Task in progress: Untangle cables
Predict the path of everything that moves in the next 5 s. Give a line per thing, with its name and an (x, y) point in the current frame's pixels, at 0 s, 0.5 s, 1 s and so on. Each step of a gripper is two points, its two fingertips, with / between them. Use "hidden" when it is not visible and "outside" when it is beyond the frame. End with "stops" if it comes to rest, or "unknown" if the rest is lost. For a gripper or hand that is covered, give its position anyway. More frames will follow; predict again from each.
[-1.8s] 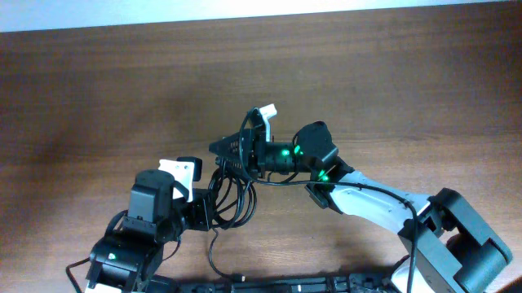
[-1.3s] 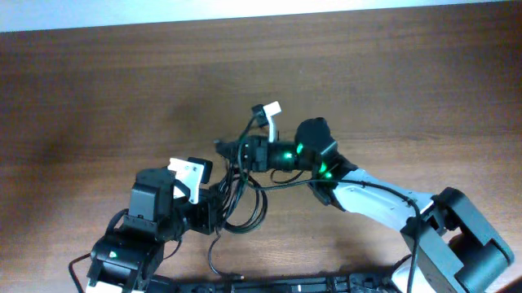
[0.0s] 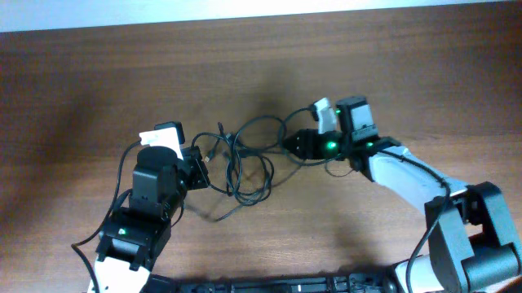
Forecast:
black cable: (238, 160) (220, 154) (202, 148) (184, 142) (202, 153) (239, 139) (180, 149) (189, 156) (184, 160) (184, 160) (189, 157)
black cable with large plugs: (249, 158) (231, 152) (212, 147) (194, 142) (212, 158) (264, 130) (188, 157) (198, 152) (194, 151) (194, 151) (199, 149)
thin black cable: (239, 181) (223, 179) (208, 177) (193, 175) (212, 187) (277, 161) (206, 171) (213, 174) stops
robot's left gripper: (194, 150)/(194, 150) (188, 142)/(188, 142) (156, 125)/(156, 125) (151, 136)/(151, 136) (180, 144)/(180, 144) (166, 136)/(166, 136) (171, 129)/(171, 129) (176, 152)/(193, 141) (93, 159)/(126, 131) (174, 167)/(190, 156) (192, 156)/(192, 156)
robot's right gripper: (283, 144)/(293, 144) (330, 109)/(356, 111) (282, 132)/(306, 125) (262, 158)/(286, 151) (206, 164)/(224, 154) (320, 123)/(322, 124) (280, 150)/(297, 149) (270, 161)/(288, 157) (271, 164)/(291, 160) (273, 164)/(294, 161) (272, 165)/(295, 162)

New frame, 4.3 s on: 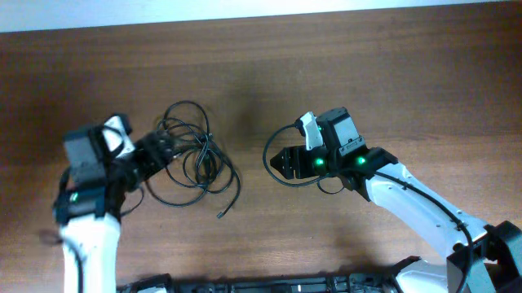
black cable: (184, 160) (184, 160) (205, 148) (230, 132) (234, 119) (237, 106) (155, 120) (85, 124) (60, 103) (44, 84) (41, 78)
black cable with large plugs: (194, 151) (194, 151) (214, 146) (239, 139) (286, 132) (332, 124) (351, 121) (351, 121) (352, 118) stops
thin black cable: (212, 173) (212, 173) (225, 170) (241, 168) (296, 161) (351, 154) (373, 151) (374, 151) (374, 147) stops
robot's left gripper: (149, 158)/(170, 142) (195, 167)/(195, 167) (177, 123)/(177, 123) (221, 131)/(221, 131) (244, 124)/(244, 124) (200, 111)/(200, 111) (83, 92)/(83, 92) (48, 77)/(48, 77) outside (55, 91)/(55, 91) (74, 150)/(86, 115)
robot's right gripper: (272, 163)/(293, 159) (273, 164)/(294, 161) (268, 167)/(291, 163) (238, 158)/(257, 143) (269, 135)/(298, 132) (367, 121)/(398, 139) (372, 122)/(402, 141) stops

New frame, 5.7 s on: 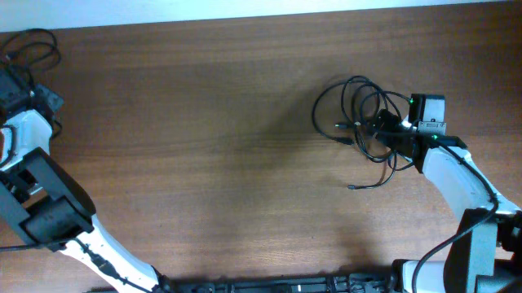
black cable with large plugs: (353, 115) (353, 115) (353, 115) (353, 115) (353, 115) (351, 115) (321, 122) (233, 150) stops
thin black cable: (375, 144) (375, 144) (375, 144) (375, 144) (375, 144) (373, 144) (351, 149) (292, 173) stops
robot's left gripper: (44, 106)/(44, 106) (20, 94)/(54, 63) (103, 149)/(140, 122) (91, 234)/(145, 215) (95, 257)/(149, 236) (93, 252)/(146, 231) (95, 239)/(145, 218) (94, 237)/(145, 215) (132, 188)/(165, 171) (219, 157)/(242, 144) (242, 166)/(257, 156)
robot's right gripper: (372, 124)/(401, 143) (372, 124)/(401, 143) (372, 124)/(401, 143) (372, 124)/(401, 144) (372, 122)/(402, 142) (354, 128)/(380, 147) (267, 139)/(268, 139) (270, 154)/(306, 149) (319, 129)/(351, 140) stops

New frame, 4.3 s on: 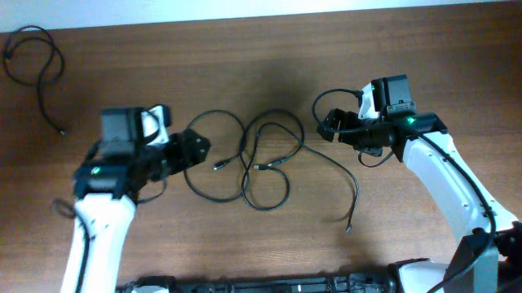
black cable with large plugs: (233, 150) (233, 150) (236, 149) (235, 146) (237, 131) (233, 118) (229, 104) (226, 98) (224, 121) (222, 142) (223, 136)
thin black cable: (292, 173) (292, 173) (294, 170) (290, 171) (279, 169) (274, 166) (269, 162) (265, 160) (269, 165) (273, 169) (274, 166)
robot's left gripper: (182, 157)/(208, 144) (234, 157)/(251, 146) (247, 161)/(251, 158) (241, 156)/(241, 156) (226, 133)/(226, 133) (219, 97)/(219, 97) (198, 72)/(198, 72) (169, 84)/(169, 84) (132, 131)/(146, 114) (210, 146)/(218, 107) (221, 124)/(221, 124)
robot's right gripper: (319, 129)/(351, 140) (319, 129)/(351, 140) (319, 129)/(351, 140) (319, 129)/(351, 140) (316, 127)/(347, 137) (267, 141)/(297, 139) (220, 178)/(242, 153) (211, 137)/(211, 137) (252, 114)/(252, 114) (244, 124)/(244, 124) (230, 143)/(232, 140)

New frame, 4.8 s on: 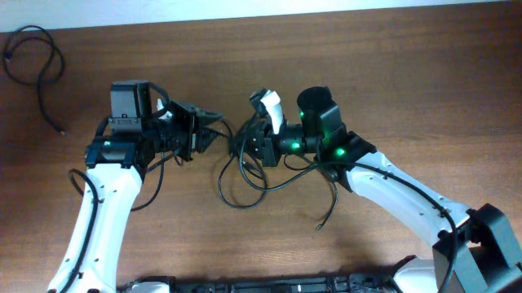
black cable with large plugs: (224, 143) (222, 125) (215, 105) (175, 84) (106, 82) (144, 77) (142, 82) (107, 97) stops
thin black cable: (273, 169) (274, 162) (279, 155) (311, 153) (362, 160) (362, 160) (362, 160) (357, 160) (334, 160) (295, 158) (295, 158)
robot's left gripper: (220, 130)/(222, 117) (198, 67)/(198, 67) (186, 52)/(186, 52) (127, 24)/(127, 24) (78, 18)/(78, 18) (114, 4)/(114, 4) (168, 76)/(168, 76) (128, 114)/(151, 92) (110, 149)/(137, 116) (187, 137)/(224, 120) (267, 147)/(304, 141)
robot's right gripper: (231, 142)/(231, 142) (248, 136)/(269, 123) (202, 186)/(229, 164) (288, 142)/(288, 142) (325, 138)/(325, 138) (325, 138)/(325, 138) (324, 140)/(324, 140) (321, 140)/(325, 140) (260, 151)/(265, 150) (347, 119)/(384, 127) (356, 117)/(393, 128)

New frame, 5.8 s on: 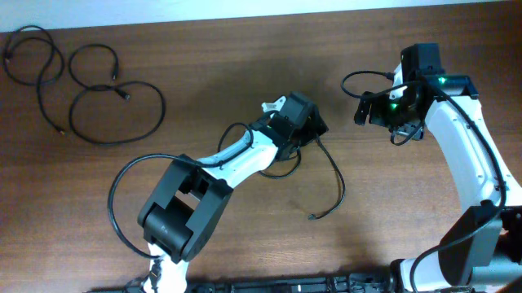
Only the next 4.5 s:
thin black cable: (295, 158) (314, 155) (311, 151) (311, 151) (263, 149) (250, 144) stops
robot's left gripper: (292, 143)/(322, 122) (307, 135)/(326, 124) (271, 130)/(307, 129) (245, 118)/(274, 130) (203, 148)/(203, 148) (196, 132)/(231, 119) (228, 136)/(264, 122) (265, 143)/(304, 141) (289, 160)/(306, 157) (277, 157)/(277, 157)

